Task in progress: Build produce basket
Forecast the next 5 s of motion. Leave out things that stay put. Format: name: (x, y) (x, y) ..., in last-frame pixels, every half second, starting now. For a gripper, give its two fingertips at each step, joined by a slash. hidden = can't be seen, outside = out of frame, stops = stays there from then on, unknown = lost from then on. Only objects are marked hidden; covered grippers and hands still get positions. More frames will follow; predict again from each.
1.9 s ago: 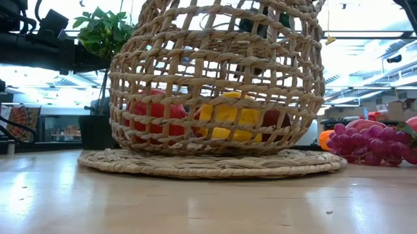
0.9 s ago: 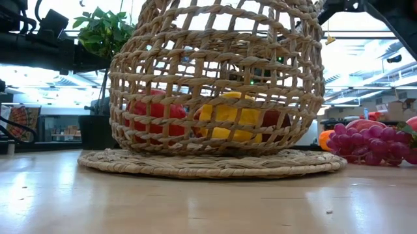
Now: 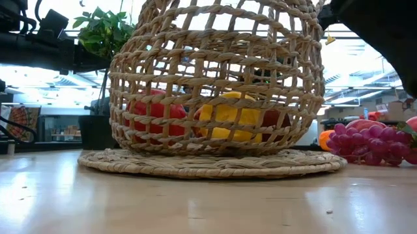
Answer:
red-yellow pear: hidden hidden hidden hidden (218, 68) (212, 20) hidden hidden hidden hidden hidden
robot's right gripper: (228, 129)/(227, 131) (230, 141)/(230, 141) (229, 144)/(229, 145) (228, 131)/(229, 133) (212, 70)/(216, 85) (206, 4)/(207, 27) outside outside outside outside outside

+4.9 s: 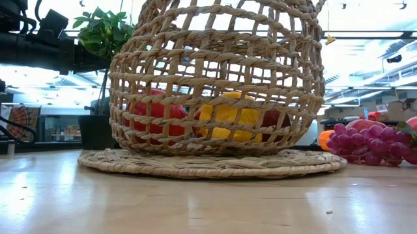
robot's right gripper: outside outside outside outside outside outside outside outside outside outside outside/(231, 2)

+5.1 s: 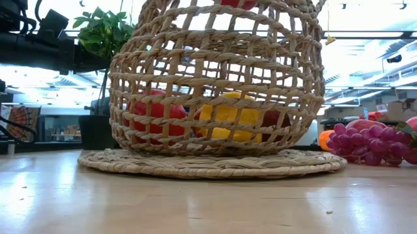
red-yellow pear: (237, 1) (218, 1) (212, 29) (192, 68) (187, 95) (184, 117) (182, 123) stops
robot's right gripper: outside/(230, 8) outside/(219, 13) (210, 24)/(217, 46) (184, 65)/(202, 77) (182, 96)/(198, 101) (195, 107)/(208, 115) (191, 69)/(203, 83) (186, 20)/(199, 50) outside/(208, 16) outside (265, 3)/(277, 17)

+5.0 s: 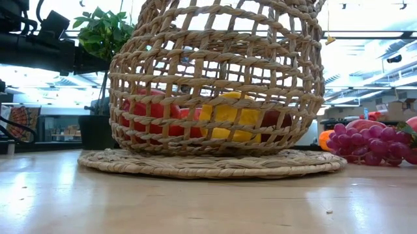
red pomegranate: (366, 135) (366, 135) (366, 135) (366, 135) (366, 135) (371, 135) (378, 135) (385, 135) (390, 135) (386, 130) (341, 107)
robot's right gripper: (265, 3)/(277, 17) (289, 44)/(305, 55) (299, 72)/(322, 81) (326, 106)/(358, 113) (333, 108)/(363, 113) (328, 110)/(353, 118) (334, 115)/(359, 121) (356, 139)/(387, 144) (361, 141)/(399, 148) (360, 135)/(395, 144) (323, 107)/(347, 118)

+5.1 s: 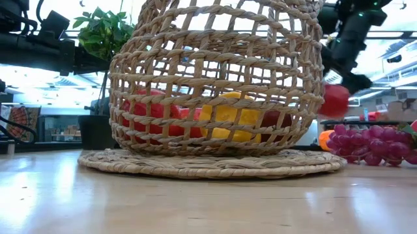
red pomegranate: (330, 101) (274, 53) (256, 26) hidden hidden hidden (223, 7) (211, 26) (208, 46) (206, 61) (197, 65)
robot's right gripper: (309, 97)/(331, 110) (254, 35)/(265, 61) outside/(253, 30) outside outside outside outside/(215, 5) (201, 5)/(203, 36) (192, 16)/(197, 51) (190, 33)/(195, 63) (179, 40)/(186, 71)

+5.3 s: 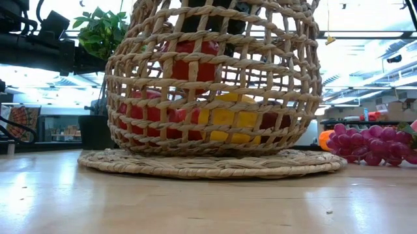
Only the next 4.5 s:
red pomegranate: (191, 66) (180, 89) (171, 114) stops
robot's right gripper: (178, 43)/(186, 72) (177, 33)/(183, 71) outside/(192, 22) outside outside/(302, 12) outside/(359, 24) outside/(401, 42) outside outside outside

